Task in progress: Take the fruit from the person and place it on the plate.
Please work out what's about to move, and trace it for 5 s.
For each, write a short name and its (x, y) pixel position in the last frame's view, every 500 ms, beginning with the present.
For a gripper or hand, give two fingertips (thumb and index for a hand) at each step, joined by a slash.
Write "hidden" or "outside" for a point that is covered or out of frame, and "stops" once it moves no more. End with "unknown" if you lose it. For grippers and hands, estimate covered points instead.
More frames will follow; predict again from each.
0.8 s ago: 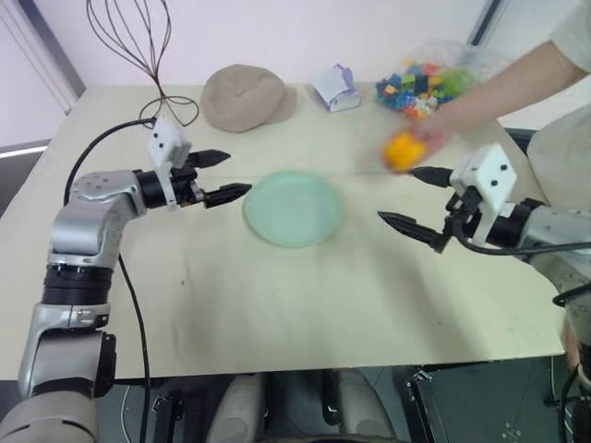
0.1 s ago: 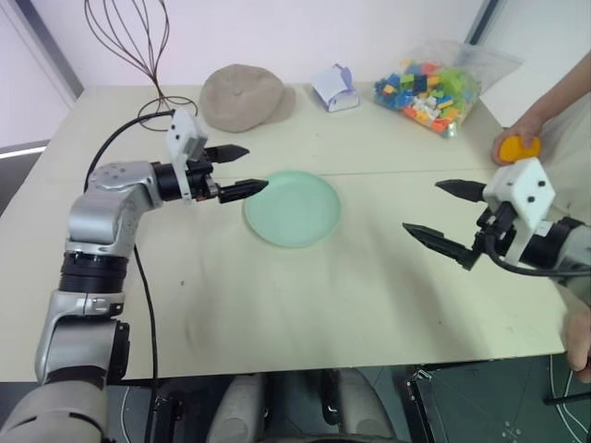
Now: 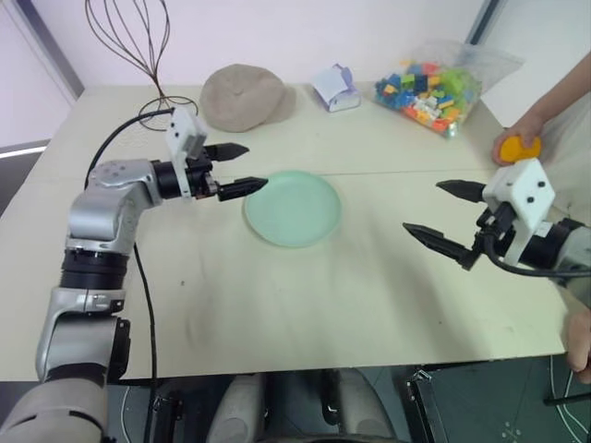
orange-yellow fruit: (519, 150) (525, 150) (389, 114) (338, 118) (306, 121) (300, 120) (294, 116) (287, 114) (279, 111) (283, 165) (289, 208)
left gripper: (249, 150)/(269, 181) (241, 151)/(261, 183) (234, 148)/(256, 180) (223, 142)/(249, 175) (216, 137)/(245, 171) (214, 136)/(244, 169) (213, 137)/(243, 169) (213, 138)/(243, 171) (213, 140)/(244, 172) (209, 159)/(237, 191) (206, 171)/(233, 202)
right gripper: (436, 185)/(403, 224) (408, 161)/(376, 202) (403, 156)/(373, 195) (378, 139)/(347, 164) (355, 130)/(322, 145) (334, 129)/(299, 141) (317, 124)/(282, 133) (307, 121)/(277, 130) (297, 119)/(272, 126) (299, 167)/(278, 179) (303, 207)/(285, 225)
hand on the left: (526, 146)/(496, 159) (529, 147)/(503, 157) (394, 98)/(368, 114) (344, 105)/(312, 130) (312, 111)/(276, 140) (307, 110)/(270, 140) (301, 105)/(263, 136) (296, 99)/(256, 129) (291, 93)/(248, 121) (399, 127)/(382, 124) (477, 153)/(470, 146)

